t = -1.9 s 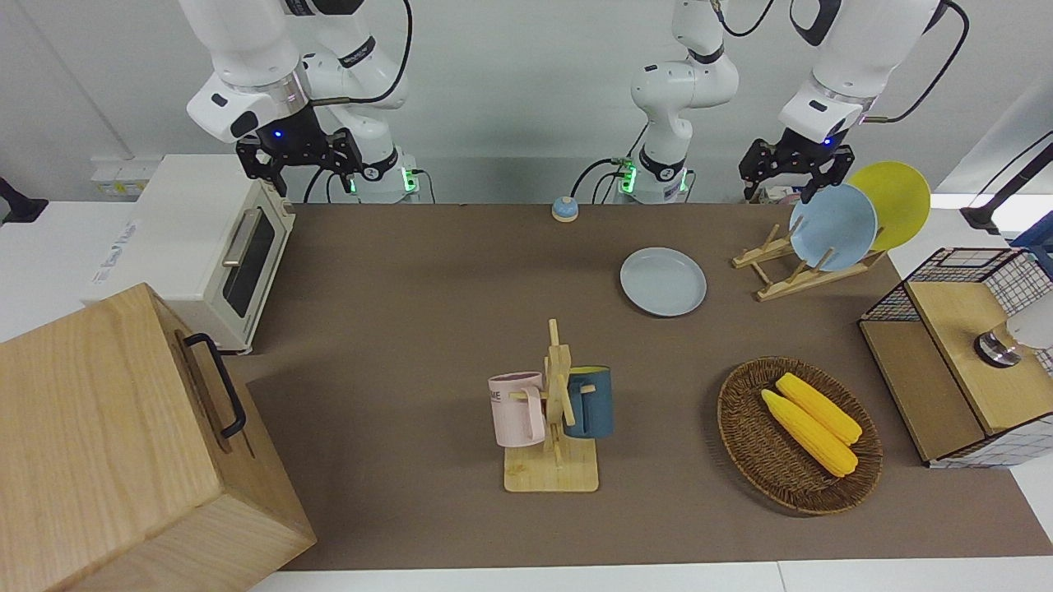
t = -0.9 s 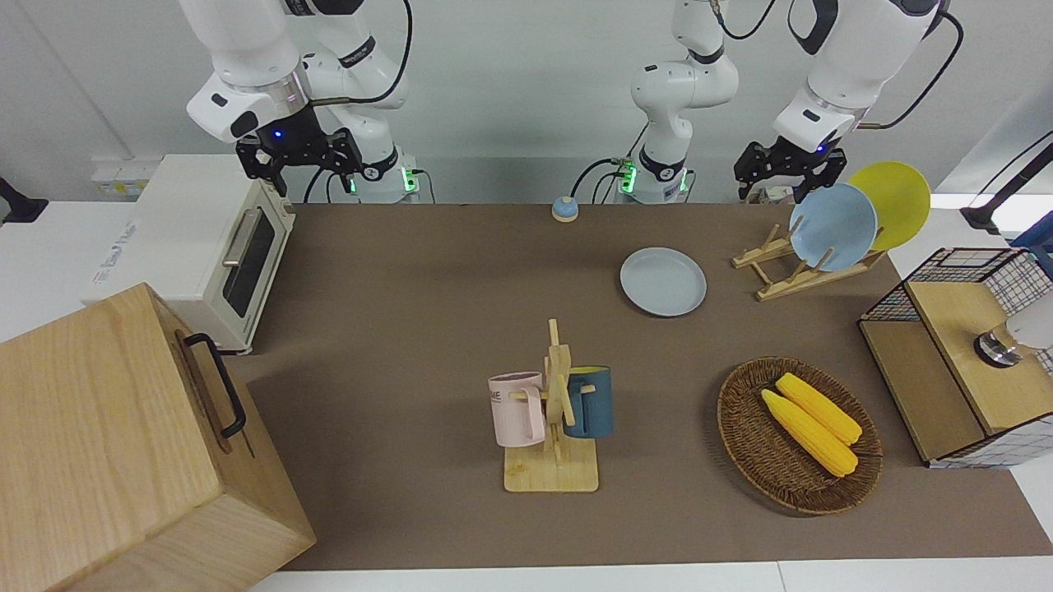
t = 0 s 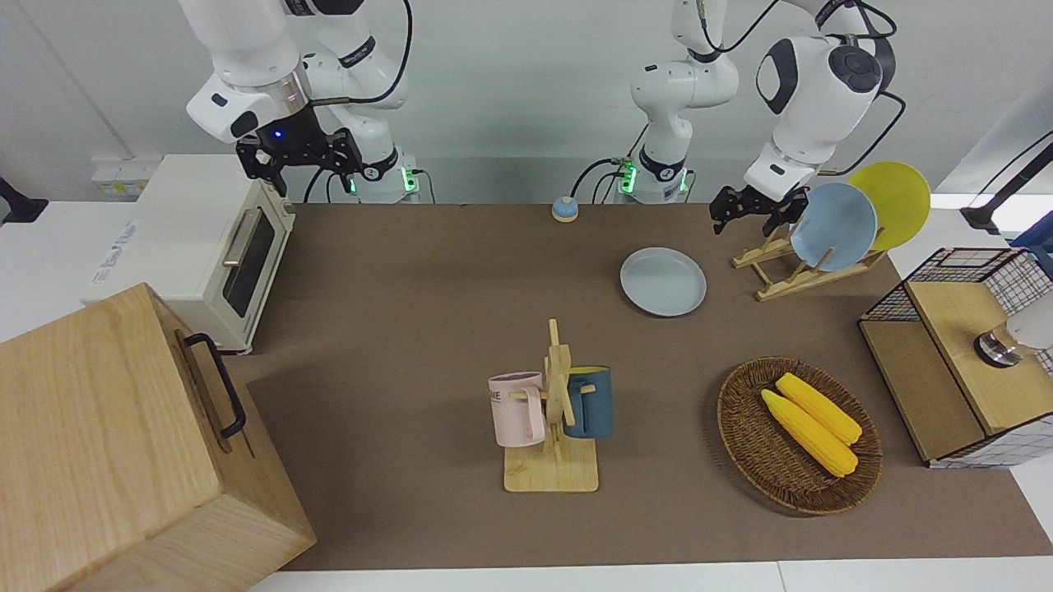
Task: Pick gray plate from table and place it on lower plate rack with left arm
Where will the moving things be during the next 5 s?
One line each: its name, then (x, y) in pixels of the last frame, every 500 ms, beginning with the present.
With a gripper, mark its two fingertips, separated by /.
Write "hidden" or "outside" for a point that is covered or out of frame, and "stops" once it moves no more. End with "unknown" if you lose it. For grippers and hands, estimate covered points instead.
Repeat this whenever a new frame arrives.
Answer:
gray plate: (663, 281) (663, 281) (663, 281) (663, 281) (663, 281) (662, 281) (662, 282) (666, 278) (679, 253) (686, 242) (715, 233)
robot's left gripper: (718, 231)/(763, 232) (703, 250)/(745, 251) (691, 260)/(731, 261) (687, 267)/(725, 267) (683, 277)/(719, 277) (698, 282)/(700, 281) (700, 281)/(701, 281) (710, 269)/(712, 269) (725, 245)/(726, 245) (734, 235)/(735, 235) (771, 217)/(772, 217)

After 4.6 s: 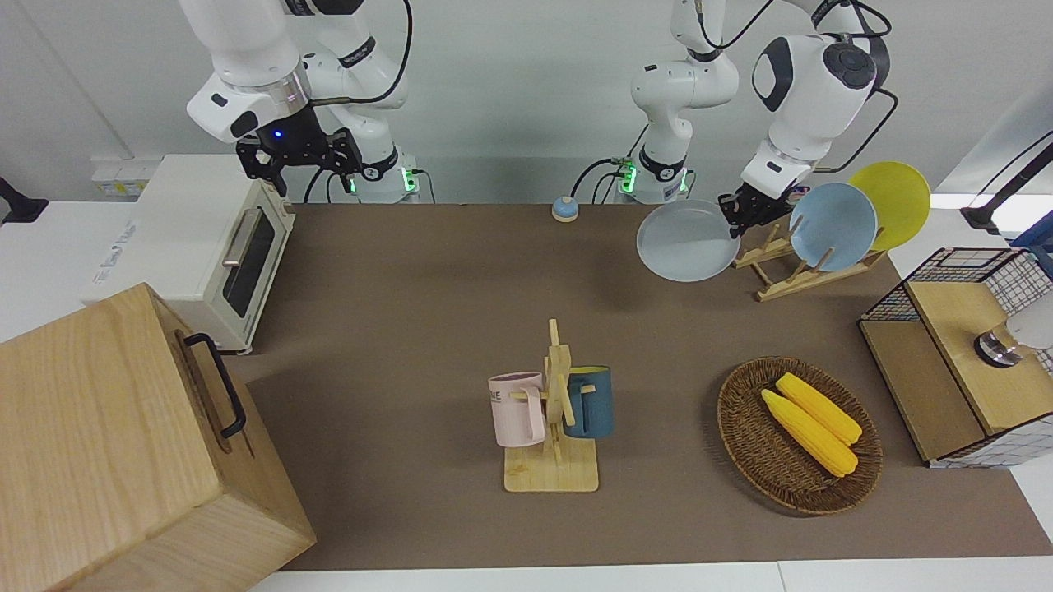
gray plate: (688, 240) (722, 232) (755, 223) (786, 221) (795, 226) (787, 234) (785, 237) (786, 240) (784, 247) stops
robot's left gripper: (741, 232)/(742, 232) (779, 215)/(780, 214) (812, 199)/(814, 198) (834, 191)/(836, 190) (833, 196)/(834, 195) (817, 207)/(818, 207) (820, 207)/(821, 207) (819, 212)/(820, 211) (805, 224)/(823, 214) (789, 230)/(831, 208) (766, 231)/(813, 214)

